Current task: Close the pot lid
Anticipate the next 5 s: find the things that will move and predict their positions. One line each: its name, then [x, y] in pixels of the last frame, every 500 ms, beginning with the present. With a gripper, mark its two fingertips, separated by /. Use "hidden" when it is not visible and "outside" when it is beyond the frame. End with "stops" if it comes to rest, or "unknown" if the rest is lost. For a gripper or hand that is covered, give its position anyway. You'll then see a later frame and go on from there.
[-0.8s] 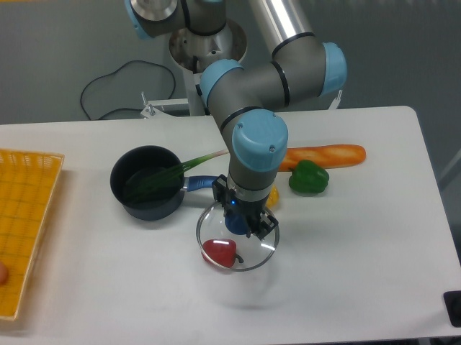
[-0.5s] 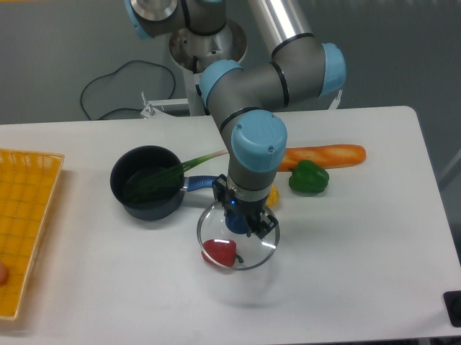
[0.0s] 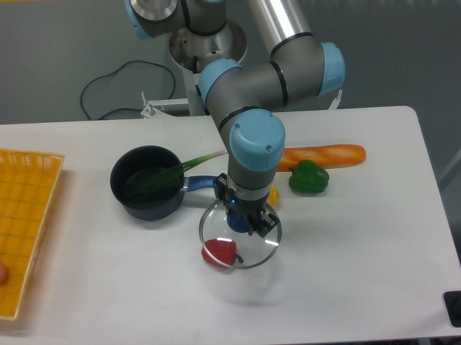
glass pot lid with blue knob: [240, 233] [245, 221] [216, 191] [189, 168] [171, 159] [161, 160] [154, 166] [152, 167] [152, 168] stops
gripper: [246, 228]/[234, 217] [250, 218]/[237, 207] [222, 188]/[211, 177] [187, 164]/[177, 153] [168, 156]/[160, 145] [161, 159]/[152, 148] [152, 169]/[143, 158] [152, 166]/[143, 155] [152, 167]/[143, 156] [153, 169]/[143, 158] [153, 171]/[143, 160]

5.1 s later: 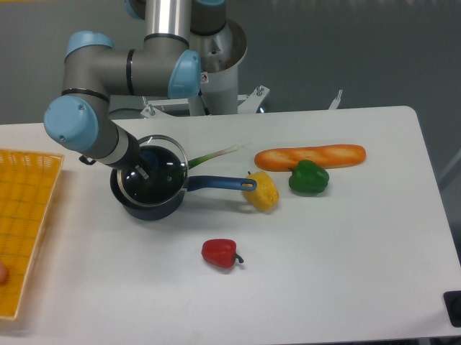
gripper: [153, 171]/[143, 159] [152, 173]/[141, 161] [152, 173]/[142, 160] [151, 173]/[140, 160] [151, 175]/[138, 159] [152, 175]/[139, 158] [153, 176]/[137, 156] [154, 178]/[135, 156] [193, 185]/[170, 155] [260, 176]/[237, 144] [357, 155]/[333, 123]

